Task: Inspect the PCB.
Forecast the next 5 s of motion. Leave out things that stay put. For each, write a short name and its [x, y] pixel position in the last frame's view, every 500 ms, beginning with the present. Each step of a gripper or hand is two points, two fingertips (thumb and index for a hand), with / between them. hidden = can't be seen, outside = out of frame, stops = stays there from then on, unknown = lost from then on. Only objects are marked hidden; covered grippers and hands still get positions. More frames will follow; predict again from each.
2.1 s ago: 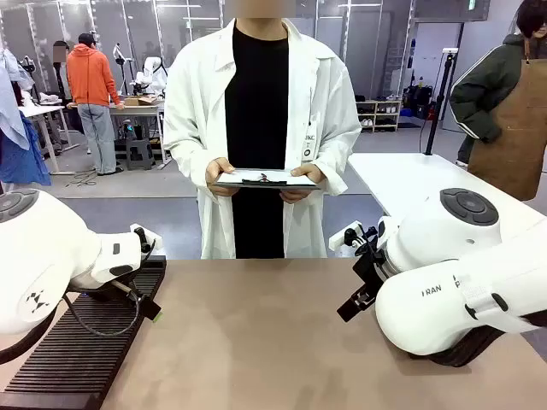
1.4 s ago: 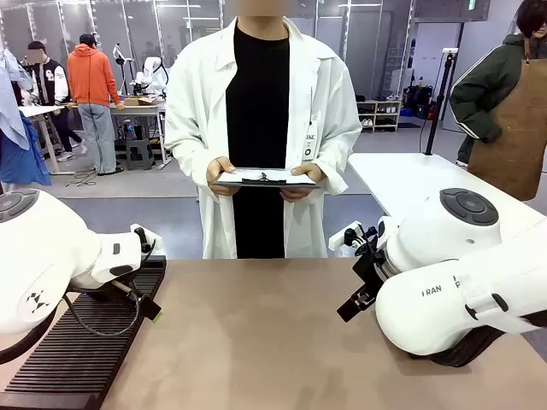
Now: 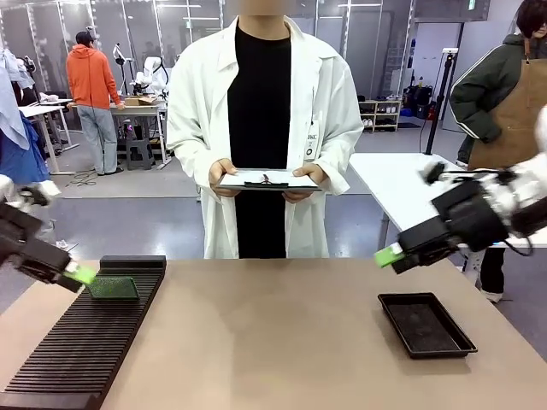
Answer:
robot's left gripper: [89, 280]/[80, 287] outside outside outside outside [25, 264]/[10, 249] [74, 274]/[68, 245] [76, 273]/[72, 244] [73, 279]/[73, 248] [82, 284]/[93, 252] [87, 292]/[100, 262]
robot's right gripper: [396, 270]/[382, 260] [507, 272]/[523, 246] outside outside stops

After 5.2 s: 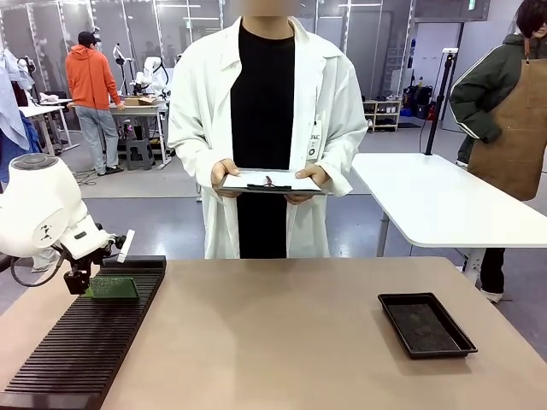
green circuit board: [111, 288] [111, 288] [111, 288] [109, 282] [105, 269] [117, 261] [141, 256] [163, 233] [168, 225] stops
clipboard with paper: [270, 181] [270, 181] [269, 181] [269, 181] [269, 180] [269, 179] [271, 181] [266, 181] [265, 181] [272, 180] [290, 176]
red pen: [268, 179] [268, 179] [268, 179] [268, 179] [267, 178] [268, 178] [270, 180] [266, 179] [265, 180] [271, 178] [289, 172]
hand on the right: [296, 175]/[285, 196] [296, 175]/[285, 196] [296, 174]/[285, 196] [296, 174]/[285, 195] [296, 173]/[285, 194] [297, 173]/[285, 194] [299, 175]/[287, 196] [296, 171]/[289, 194] [292, 173]/[291, 192] [297, 172]/[296, 189] [314, 171]/[305, 183]
robot's left gripper: [88, 294]/[100, 265] [97, 291]/[99, 286] [95, 294]/[98, 288] [94, 292]/[94, 291] [89, 281]/[89, 281] [109, 283]/[109, 283] [140, 276]/[140, 277] [169, 243]/[169, 244] [173, 233]/[173, 234] stops

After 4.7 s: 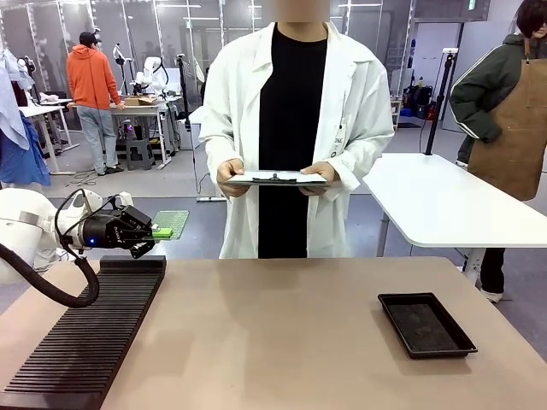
green circuit board: [168, 225] [168, 225] [168, 225] [168, 225] [168, 225] [168, 225] [170, 221] [180, 194] [208, 167] [258, 149] [268, 144]
clipboard with paper: [277, 179] [299, 174] [302, 171] [303, 169] [294, 171] [286, 174] [276, 179] [275, 188] [276, 190] [274, 184] [274, 184]
red pen: [275, 176] [297, 169] [299, 165] [299, 163] [291, 166] [284, 169] [272, 174] [274, 184] [275, 188] [272, 180] [272, 181]
hand on the left: [242, 172]/[249, 185] [231, 177]/[246, 184] [193, 183]/[215, 195] [163, 191]/[189, 205] [163, 201]/[182, 207] [163, 211]/[176, 210] [167, 209]/[178, 207] [181, 184]/[187, 191] [205, 160]/[209, 172] [240, 143]/[247, 152] [249, 139]/[257, 147]
hand on the right: [302, 171]/[299, 188] [321, 171]/[309, 179] [323, 166]/[307, 177] [323, 163]/[305, 175] [312, 165]/[299, 176] [302, 167]/[293, 177] [298, 170]/[293, 185] [300, 177]/[298, 195] [301, 180]/[300, 199] [299, 177]/[296, 193] [299, 177]/[297, 194]
robot's left gripper: [172, 233]/[172, 234] [172, 233]/[172, 234] [172, 233]/[172, 234] [172, 233]/[172, 234] [172, 233]/[172, 234] [172, 233]/[172, 234] [167, 222]/[171, 245] [163, 220]/[169, 247] [161, 217]/[167, 249] stops

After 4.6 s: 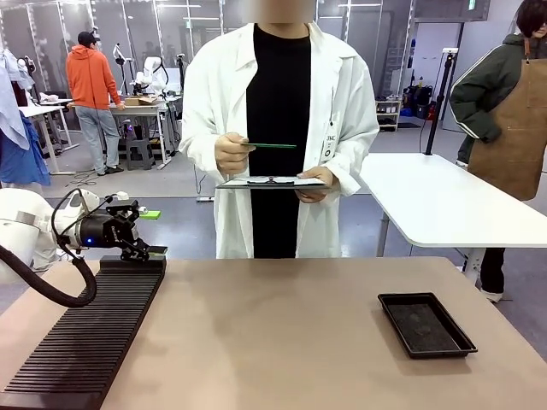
green circuit board: [268, 145] [268, 143] [269, 141] [269, 139] [275, 141] [287, 141] [303, 139] [330, 129] [346, 176] [344, 189] [346, 192]
clipboard with paper: [273, 183] [274, 185] [274, 187] [274, 189] [276, 189] [284, 191] [295, 192] [299, 196] [306, 200] [307, 202] [314, 202]
red pen: [272, 179] [272, 182] [272, 185] [273, 188] [274, 188] [282, 189] [293, 190] [297, 193] [303, 197] hidden hidden
hand on the left: [247, 140]/[255, 149] [249, 138]/[257, 147] [251, 137]/[259, 146] [253, 135]/[262, 144] [255, 137]/[263, 148] [267, 138]/[271, 150] [285, 139]/[282, 151] [310, 141]/[308, 148] [326, 174]/[324, 184] [325, 185]/[324, 196] [328, 187]/[329, 198]
hand on the right: [298, 176]/[295, 191] [299, 177]/[297, 194] [300, 178]/[299, 197] [301, 179]/[302, 200] [302, 179]/[303, 200] [305, 179]/[306, 200] [310, 180]/[309, 201] [309, 182]/[309, 202] [323, 182]/[315, 203] [322, 181]/[317, 206] [328, 184]/[323, 208]
robot's left gripper: [160, 217]/[167, 248] [160, 217]/[167, 248] [157, 214]/[164, 244] [76, 204]/[90, 237] outside outside stops

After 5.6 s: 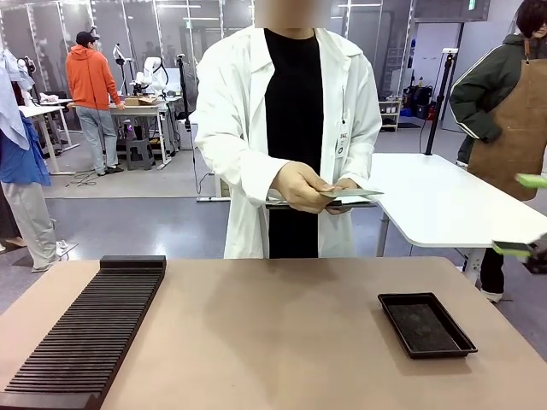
clipboard with paper: [320, 202] [319, 201] [319, 199] [319, 198] [319, 198] [319, 199] [318, 199] [317, 199] [314, 199] [309, 200] [302, 200]
hand on the left: [334, 188]/[333, 199] [332, 186]/[332, 197] [331, 184]/[331, 195] [329, 184]/[330, 195] [327, 184]/[328, 195] [326, 185]/[327, 195] [327, 183]/[326, 193] [327, 183]/[326, 193] [327, 184]/[325, 194] [327, 184]/[323, 194] [305, 160]/[330, 207]
hand on the right: [334, 184]/[327, 208] [334, 183]/[326, 207] [333, 182]/[326, 206] [332, 182]/[326, 205] [330, 183]/[326, 205] [330, 183]/[325, 205] [330, 183]/[325, 205] [329, 182]/[323, 205] [327, 182]/[321, 205] [325, 180]/[318, 205] [321, 180]/[314, 205]
robot's right gripper: [499, 247]/[521, 185] [423, 213]/[426, 151] [373, 227]/[367, 169] [353, 222]/[349, 167] [333, 189]/[332, 178] [328, 187]/[328, 181] [330, 187]/[330, 185] stops

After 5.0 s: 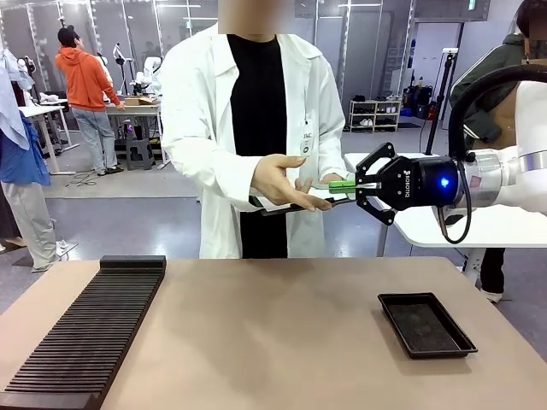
green circuit board: [344, 187] [348, 188] [372, 192] [421, 246] [436, 284] [431, 292] [425, 300] [421, 307] [420, 312] [420, 317] [421, 320]
clipboard with paper: [302, 200] [296, 201] [284, 203] [267, 190] [274, 165] [276, 168] [278, 171] [282, 173] [286, 172] [281, 170] [278, 169]
red pen: hidden hidden [278, 197] [237, 150] [274, 138] [269, 141] [262, 145] [261, 146] [262, 143] [246, 144] [238, 144]
hand on the left: [305, 160]/[330, 207] [298, 175]/[312, 200] [286, 193]/[278, 202] [248, 155]/[246, 146] [282, 149]/[286, 149] [276, 152]/[280, 152] [268, 155]/[271, 156] [265, 156]/[269, 157] [265, 153]/[269, 155] [250, 152]/[254, 154] [243, 152]/[247, 154]
hand on the right: [321, 180]/[314, 205] [314, 183]/[308, 206] [303, 190]/[303, 209] [297, 183]/[293, 192] [318, 160]/[289, 173] [315, 162]/[288, 175] [311, 164]/[288, 177] [309, 165]/[289, 179] [309, 166]/[290, 178] [304, 163]/[284, 176] [300, 161]/[279, 175]
robot's right gripper: [330, 187]/[330, 185] [330, 187]/[330, 185] [367, 202]/[367, 201] [415, 259]/[414, 258] [428, 297]/[428, 296] [421, 312]/[420, 311] [420, 314]/[420, 313] [421, 323]/[420, 323] [419, 327]/[417, 323] [425, 329]/[412, 316] [435, 334]/[409, 308]

